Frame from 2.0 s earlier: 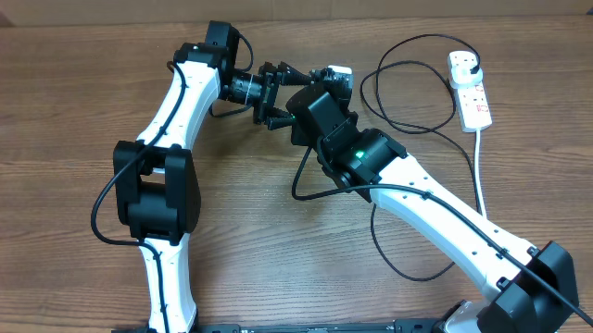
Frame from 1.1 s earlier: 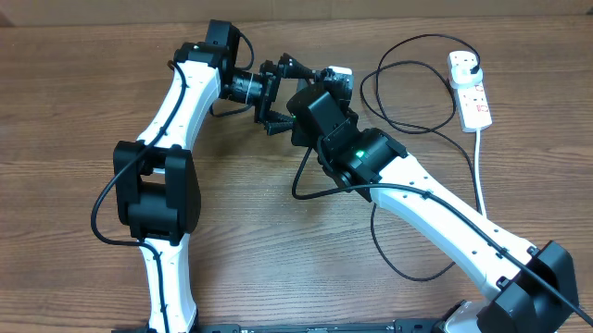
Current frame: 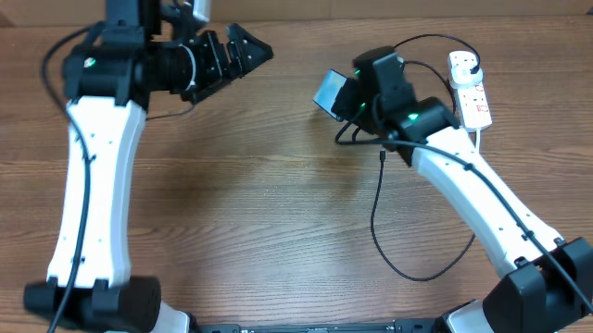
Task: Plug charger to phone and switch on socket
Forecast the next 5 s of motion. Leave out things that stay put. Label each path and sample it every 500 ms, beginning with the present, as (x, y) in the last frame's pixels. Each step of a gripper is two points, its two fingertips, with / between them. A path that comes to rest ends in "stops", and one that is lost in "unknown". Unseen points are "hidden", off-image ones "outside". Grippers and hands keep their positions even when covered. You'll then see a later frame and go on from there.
blue-screen Galaxy phone: (337, 96) (311, 76) (294, 73) (284, 75) (280, 78) (279, 80) (280, 75) (277, 73) (256, 74) (249, 81) (300, 100)
robot's left gripper: (231, 78)/(265, 54) (226, 92)/(258, 56) (263, 101)/(278, 55) (270, 94)/(277, 50) (271, 87)/(276, 53) (271, 82)/(274, 58) (273, 73)/(273, 72) (266, 71)/(266, 71) (220, 80)/(220, 80) (264, 79)/(264, 79) (309, 107)/(309, 107)
robot's right gripper: (346, 99)/(346, 99) (332, 81)/(332, 81) (309, 74)/(309, 74) (295, 74)/(295, 74) (289, 80)/(289, 80) (287, 82)/(287, 82) (289, 76)/(289, 79) (283, 53)/(289, 106) (325, 107)/(354, 140) (364, 137)/(404, 160) (373, 139)/(414, 159)

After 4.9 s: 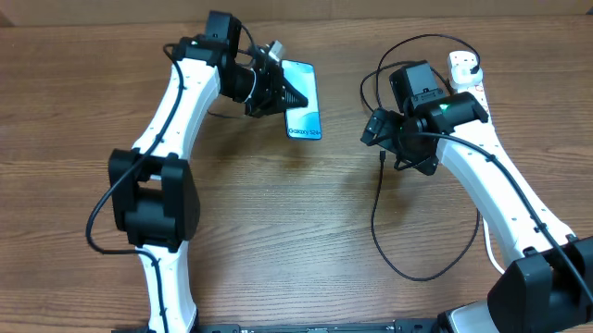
blue-screen Galaxy phone: (301, 100) (295, 100) (289, 101) (289, 101) (289, 102) (289, 102) (289, 102) (289, 102) (290, 98) (292, 90) (294, 87)
black charger cable plug: (383, 155) hidden hidden hidden hidden hidden hidden hidden hidden hidden (320, 163)
robot's left gripper: (306, 104)/(306, 104) (307, 108)/(307, 108) (293, 103)/(293, 103) (293, 103)/(293, 103) (293, 103)/(293, 103) (293, 103)/(293, 103) (293, 103)/(293, 103) (293, 103)/(293, 103) (296, 95)/(296, 95) (298, 87)/(298, 87) (298, 88)/(298, 88)
robot's right gripper: (372, 138)/(414, 159) (379, 147)/(403, 159) (377, 157)/(396, 166) (380, 155)/(395, 159) (382, 153)/(396, 156) (381, 157)/(394, 160) (381, 160)/(391, 161) (385, 160)/(385, 160) (378, 162)/(378, 162) (352, 161)/(352, 161) (320, 171)/(320, 171)

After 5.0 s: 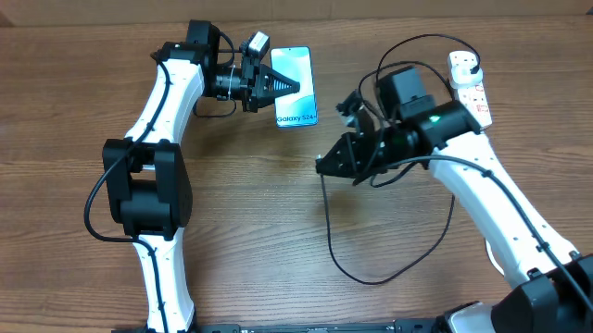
blue-screen Galaxy phone: (294, 87) (297, 90) (301, 91) (304, 91) stops
black charger cable plug: (320, 163) (308, 156) (311, 146) (307, 148) (311, 145) (312, 142) (311, 141) (311, 141) (309, 141) stops
robot's left gripper: (298, 88)/(298, 88) (301, 90)/(301, 90) (307, 92)/(307, 92) (309, 93)/(309, 93) stops
robot's right gripper: (320, 171)/(320, 171) (312, 163)/(312, 163) (313, 154)/(313, 154) (309, 155)/(309, 155) (311, 152)/(311, 152) (314, 149)/(314, 149) (312, 147)/(312, 147) (313, 148)/(313, 148) (313, 148)/(313, 148) (307, 146)/(307, 146) (308, 151)/(308, 151)

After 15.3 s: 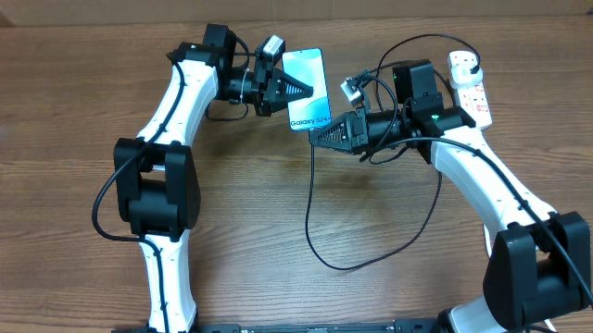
blue-screen Galaxy phone: (307, 90) (306, 90) (306, 91) (308, 94) (303, 99) (296, 103) (298, 109) (307, 114) (314, 122) (321, 127) (322, 127)
black charger cable plug: (312, 135) (312, 136) (312, 137) (314, 142) (307, 145) (298, 148) (302, 151) (315, 153) (325, 158) (332, 162) (333, 162)
robot's left gripper: (313, 94)/(313, 94) (313, 95)/(313, 95) (313, 96)/(313, 96) (313, 98)/(313, 98) (308, 98)/(308, 98) (298, 110)/(298, 109) (300, 113)/(300, 113) (309, 116)/(310, 116) (321, 120)/(321, 120) (327, 131)/(327, 131) (324, 133)/(327, 130)
robot's right gripper: (313, 139)/(313, 139) (313, 139)/(313, 139) (312, 139)/(313, 140) (312, 132)/(318, 137) (314, 135)/(325, 142) (329, 145)/(349, 153) (335, 145)/(357, 153) stops

